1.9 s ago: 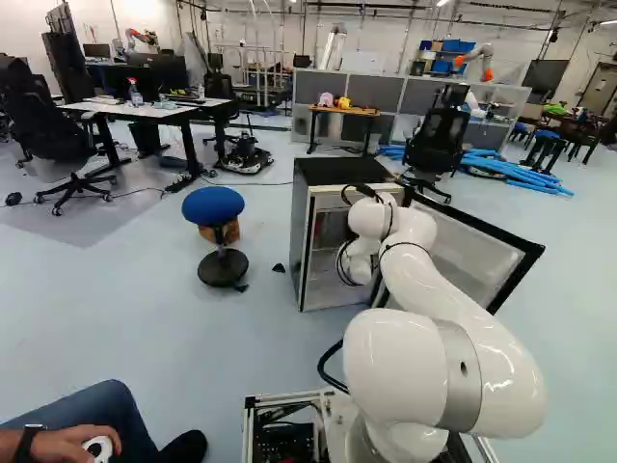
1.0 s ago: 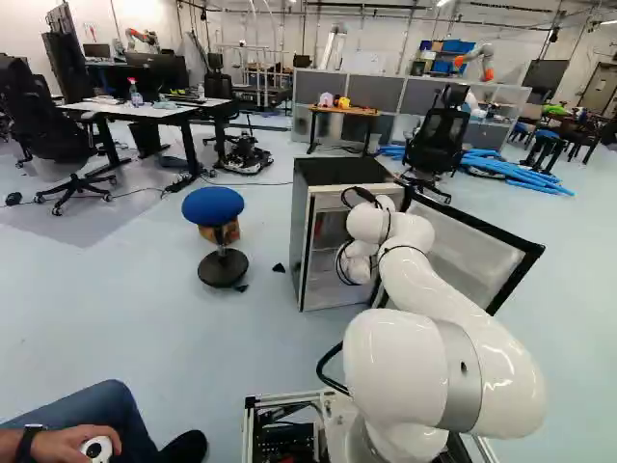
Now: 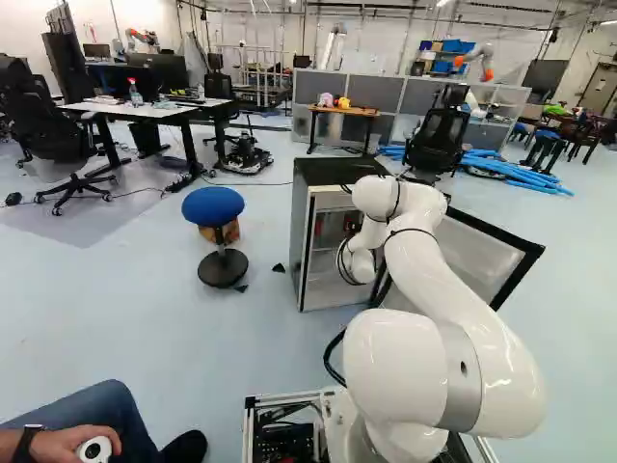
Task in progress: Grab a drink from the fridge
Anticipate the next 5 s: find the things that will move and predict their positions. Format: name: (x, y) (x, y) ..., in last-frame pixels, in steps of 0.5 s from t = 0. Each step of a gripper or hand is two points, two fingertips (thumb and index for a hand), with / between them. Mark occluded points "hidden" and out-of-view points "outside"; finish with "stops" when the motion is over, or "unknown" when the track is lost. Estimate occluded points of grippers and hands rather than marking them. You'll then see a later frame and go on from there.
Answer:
robot's right gripper: (356, 226)/(366, 228) (356, 226)/(366, 228) (355, 226)/(366, 228) (355, 227)/(366, 229) (354, 227)/(367, 229) (353, 227)/(366, 229) (351, 223)/(365, 225) (352, 215)/(367, 216) (354, 207)/(369, 209) (355, 203)/(370, 204) (355, 193)/(370, 194)

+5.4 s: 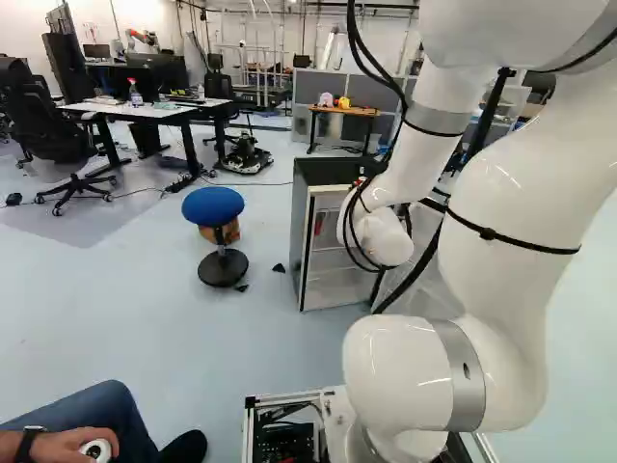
red soda can: (361, 194) (359, 181) (355, 169) (351, 164) (346, 163) (343, 162) (341, 161) hidden hidden hidden hidden
human hand: (94, 461)/(117, 456) (95, 461)/(118, 456) (95, 461)/(118, 456) (95, 461)/(118, 455) (94, 461)/(118, 455) (94, 461)/(118, 455) (93, 461)/(118, 455) (93, 461)/(118, 455) (92, 461)/(118, 455) (92, 461)/(118, 455) (80, 461)/(118, 456)
robot's right gripper: (355, 182)/(370, 184) (354, 168)/(368, 170) (350, 158)/(364, 159) (347, 154)/(360, 155) (342, 153)/(355, 155) (339, 155)/(351, 156) (336, 153)/(348, 155) (334, 154)/(346, 155) (334, 155)/(345, 155) (334, 155)/(345, 155) (328, 155)/(351, 157)

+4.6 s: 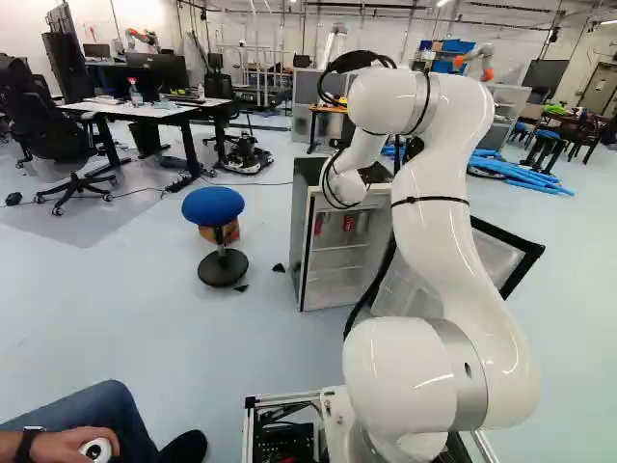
human hand: (92, 461)/(118, 455) (77, 461)/(118, 456) stops
robot's right gripper: (334, 155)/(345, 155) (327, 155)/(353, 157) (326, 158)/(356, 161) (332, 160)/(364, 163) (341, 165)/(374, 168) (352, 171)/(387, 175) (366, 174)/(403, 181) (379, 178)/(417, 186) (391, 182)/(429, 190) (402, 188)/(443, 197) (414, 194)/(457, 205)

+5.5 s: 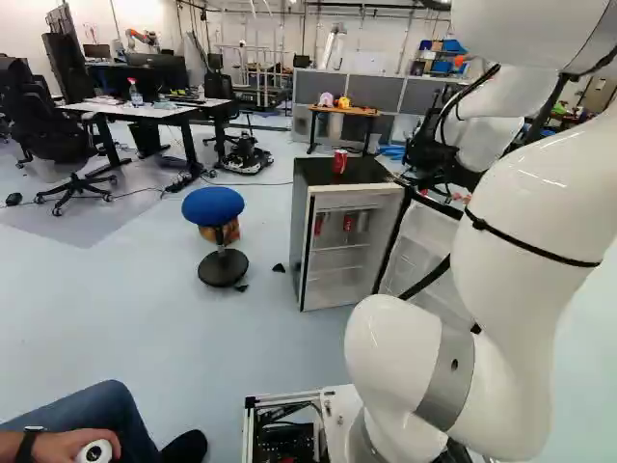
robot's right gripper: (426, 194)/(468, 211) (439, 189)/(481, 209) (449, 188)/(490, 207) (453, 190)/(494, 209) (454, 191)/(494, 210) (453, 191)/(491, 209) (451, 192)/(488, 210) (451, 194)/(487, 212) (454, 199)/(491, 218) (452, 205)/(487, 225) (450, 210)/(485, 229)

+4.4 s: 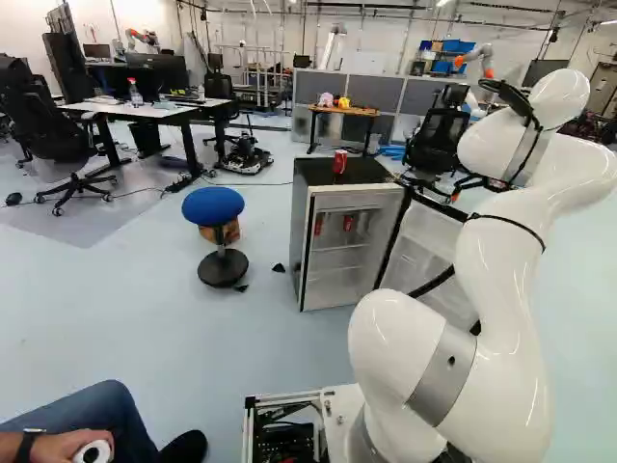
mini fridge door: (447, 270) (447, 270) (447, 270) (443, 272) (433, 276) (421, 278) (406, 279) (392, 279) (378, 279) (367, 276) (360, 272)
robot's right gripper: (452, 204)/(488, 223) (450, 209)/(485, 229) (449, 211)/(484, 231) (444, 213)/(481, 234) (440, 216)/(477, 236) (435, 218)/(472, 239) (427, 220)/(465, 241) (418, 222)/(456, 244) (409, 224)/(447, 245) (398, 225)/(436, 245) (386, 226)/(425, 245)

